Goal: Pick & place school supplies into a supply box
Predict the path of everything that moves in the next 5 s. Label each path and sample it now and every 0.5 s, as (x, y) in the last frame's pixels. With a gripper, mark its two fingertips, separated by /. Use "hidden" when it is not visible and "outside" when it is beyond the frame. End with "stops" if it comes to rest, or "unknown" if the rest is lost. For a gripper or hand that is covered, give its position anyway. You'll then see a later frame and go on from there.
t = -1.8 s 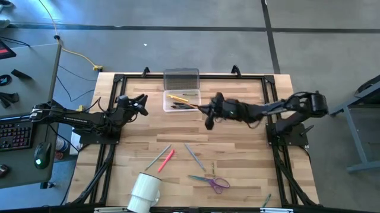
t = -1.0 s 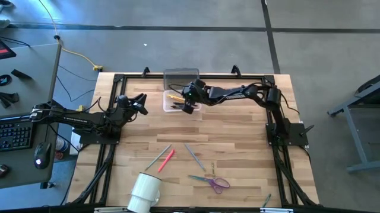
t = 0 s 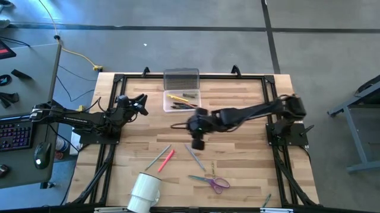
robot's left gripper: (143, 95)/(147, 95) (144, 95)/(147, 96) (143, 93)/(146, 94) (144, 93)/(147, 94) (144, 93)/(148, 94) (146, 94)/(149, 96) (146, 94)/(149, 96) (147, 95)/(149, 96) (146, 94)/(149, 95) (151, 98)/(153, 100) (162, 109)/(164, 113)
robot's right gripper: (188, 132)/(189, 128) (232, 157)/(235, 154) (254, 180)/(253, 174) (268, 192)/(266, 187) (264, 193)/(261, 189) (270, 190)/(266, 187) (272, 200)/(267, 197) (273, 200)/(269, 197) (268, 197)/(263, 195) (258, 174)/(254, 171) (220, 145)/(221, 140)

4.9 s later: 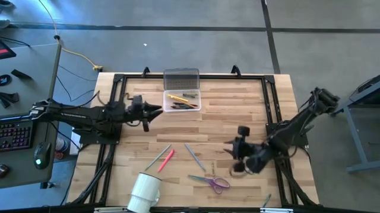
blue pencil: (195, 157) (195, 157) (195, 157) (195, 157) (195, 157) (195, 157) (195, 157) (195, 157) (188, 146) (185, 132) (187, 123)
olive yellow crayon: (213, 169) (213, 169) (213, 169) (213, 169) (213, 170) (211, 170) (209, 170) (208, 169) (203, 157) (193, 129) (183, 101)
robot's left gripper: (161, 106)/(163, 111) (165, 120)/(166, 124) (165, 116)/(167, 121) (165, 117)/(167, 120) (165, 116)/(167, 120) (165, 116)/(167, 119) (164, 116)/(167, 120) (164, 116)/(167, 120) (165, 116)/(167, 120) (163, 110)/(166, 114) (163, 110)/(166, 113)
robot's right gripper: (224, 149)/(225, 144) (214, 150)/(214, 145) (214, 172)/(211, 168) (215, 169)/(211, 167) (214, 171)/(211, 168) (213, 166)/(212, 166) (211, 168)/(209, 167) (210, 170)/(208, 168) (206, 166)/(205, 166) (189, 110)/(189, 110) (180, 101)/(180, 99)

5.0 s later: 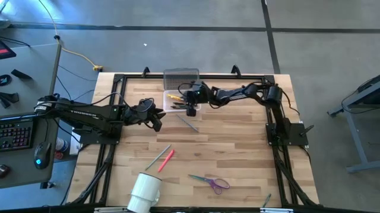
blue pencil: (187, 123) (188, 123) (188, 125) (187, 125) (188, 126) (187, 125) (182, 122) (181, 112) (184, 109) stops
olive yellow crayon: (183, 101) hidden (191, 105) stops
robot's right gripper: (180, 101)/(180, 99) (182, 112)/(184, 109) (183, 117)/(184, 113) (187, 127)/(188, 123) (194, 128)/(195, 125) (201, 132)/(202, 129) (191, 133)/(191, 132) (194, 114)/(194, 114) (192, 113)/(193, 110) (178, 147)/(176, 142) (170, 162)/(167, 157)

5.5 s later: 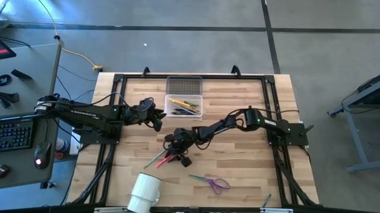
clear plastic supply box with lid: (184, 96) (184, 96) (184, 96) (184, 98) (182, 108) (180, 121) (180, 121) (185, 108) stops
blue pencil: (184, 109) (184, 109) (184, 109) hidden hidden hidden (176, 137) (180, 121) stops
pink marker: (166, 159) (170, 160) (178, 125) (181, 107) (180, 120) (178, 134) (178, 135) (182, 117) stops
olive yellow crayon: (191, 105) (191, 105) (191, 105) hidden hidden hidden hidden hidden (189, 116) stops
dark crayon: (191, 104) (191, 104) (191, 104) hidden hidden hidden (186, 130) (190, 115) stops
yellow marker: (179, 102) (179, 102) (179, 102) (179, 104) (178, 114) (176, 126) (176, 126) (179, 111) stops
robot's right gripper: (170, 161)/(168, 157) (171, 162)/(170, 161) (183, 125)/(183, 123) (185, 108)/(185, 106) (173, 132)/(172, 127) (172, 148)/(170, 144) (177, 156)/(175, 152) (176, 138)/(175, 134) (168, 155)/(166, 151) (166, 150)/(165, 145) (169, 153)/(169, 151)

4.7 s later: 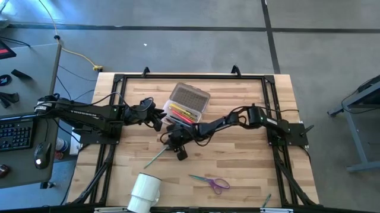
light green pencil: (157, 156) (160, 153) (167, 144) (179, 123) (179, 116) stops
robot's right gripper: (168, 150)/(167, 146) (169, 152)/(169, 151) (177, 144)/(177, 144) (193, 118)/(193, 118) (188, 120)/(188, 120) (187, 122)/(187, 119) (200, 133)/(200, 127) (244, 163)/(246, 158) (262, 187)/(259, 181) (262, 189)/(259, 187) (266, 195)/(263, 192)

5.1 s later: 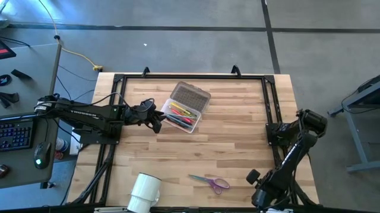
robot's right gripper: (267, 195)/(264, 193) (273, 209)/(270, 207) (270, 202)/(270, 201) (258, 185)/(258, 185) (236, 172)/(236, 172) (213, 138)/(213, 136) (209, 133)/(208, 128) (207, 128)/(206, 124) (206, 127)/(205, 123) (226, 122)/(226, 117) (231, 126)/(232, 121)

